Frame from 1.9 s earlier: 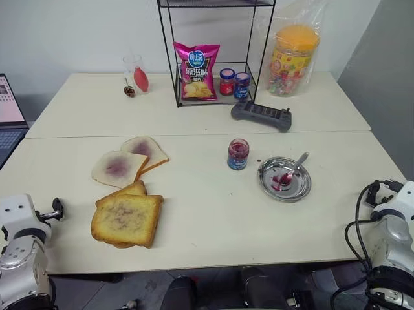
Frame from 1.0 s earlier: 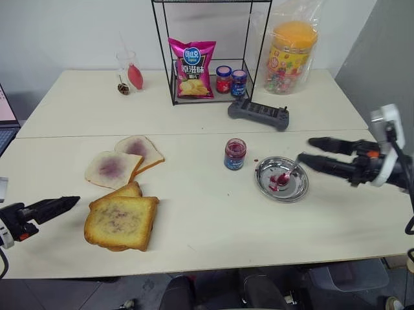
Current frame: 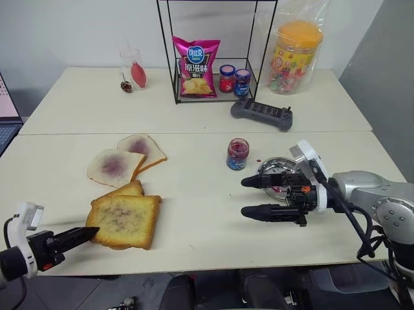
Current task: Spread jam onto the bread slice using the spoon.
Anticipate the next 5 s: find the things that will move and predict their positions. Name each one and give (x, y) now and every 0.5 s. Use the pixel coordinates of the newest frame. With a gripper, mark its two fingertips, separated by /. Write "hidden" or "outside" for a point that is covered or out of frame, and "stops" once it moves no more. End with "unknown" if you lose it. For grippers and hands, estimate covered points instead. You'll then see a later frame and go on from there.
toasted bread slice: (124, 221) (159, 220) (195, 220) (215, 216) (219, 214) (219, 214) stops
metal spoon: (293, 170) (295, 171) (297, 172) (300, 171) (301, 171) (299, 171) (297, 170) (295, 169) (293, 168) (285, 159) (266, 138)
left gripper: (100, 229)/(96, 232) (137, 217)/(133, 217) (173, 205)/(171, 203) (198, 196)/(195, 189) (205, 189)/(202, 170) (223, 190)/(220, 159) (236, 193)/(232, 159) (237, 193)/(231, 159) (237, 192)/(231, 158) (232, 189)/(223, 156) (220, 181)/(206, 153)
right gripper: (241, 211)/(241, 183) (252, 212)/(253, 185) (263, 213)/(265, 187) (269, 212)/(273, 189) (288, 189)/(298, 177) (307, 158)/(316, 164) (307, 150)/(312, 163) (303, 150)/(307, 160) (300, 150)/(303, 157) (290, 140)/(292, 145) (270, 116)/(271, 121)

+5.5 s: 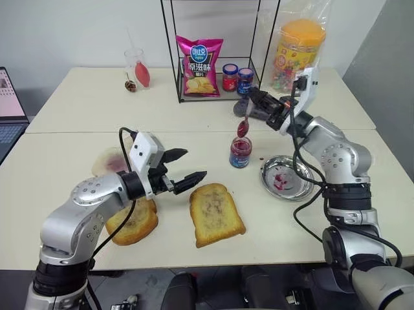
metal spoon: (246, 117) (244, 131) (243, 141) (245, 139) (247, 134) (252, 129) (252, 116) (219, 163) (213, 187) (208, 194) (210, 200)
left gripper: (207, 172)/(188, 150) (208, 170)/(189, 149) (209, 169)/(190, 147) (210, 168)/(191, 147) (210, 167)/(190, 145) (210, 166)/(191, 145) (208, 177)/(193, 152) (200, 229)/(188, 197) (199, 238)/(188, 205) (197, 240)/(186, 207) (195, 240)/(182, 208)
right gripper: (249, 91)/(250, 96) (241, 110)/(243, 115) (238, 124)/(241, 128) (244, 123)/(247, 127) (252, 115)/(254, 121) (261, 109)/(263, 116) (266, 92)/(267, 99) (212, 138)/(215, 142) (203, 168)/(206, 170) (198, 178)/(201, 180) (199, 188)/(201, 190)

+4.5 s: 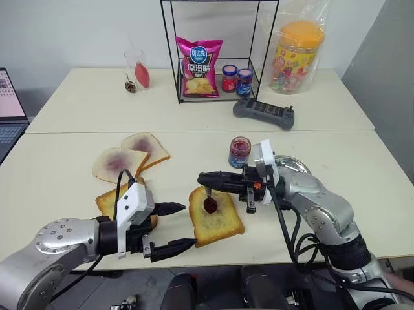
metal spoon: (208, 194) (210, 200) (213, 188) (215, 185) (215, 187) (216, 180) (213, 193) (211, 209) (212, 193) (212, 186) (211, 181)
right gripper: (198, 178)/(201, 180) (199, 188)/(201, 190) (201, 177)/(204, 179) (205, 173)/(208, 175) (204, 176)/(207, 178) (207, 165)/(209, 168) (204, 176)/(206, 178) (199, 196)/(201, 198) (202, 180)/(204, 182) (203, 171)/(206, 173) (204, 164)/(207, 166)

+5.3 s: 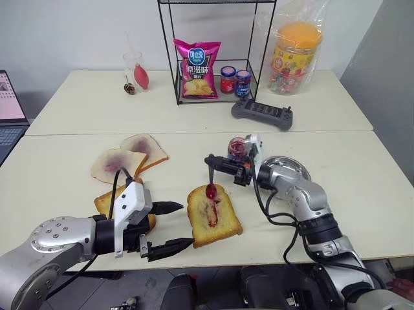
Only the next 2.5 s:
metal spoon: (211, 178) (241, 166) (287, 159) (302, 162) (298, 167) (296, 172)
left gripper: (195, 240)/(184, 206) (204, 228)/(197, 192) (226, 215)/(222, 180) (238, 211)/(235, 176) stops
right gripper: (204, 160)/(207, 162) (238, 143)/(241, 147) (293, 138)/(295, 143) (312, 142)/(313, 149) (307, 145)/(309, 156) (303, 150)/(310, 168)

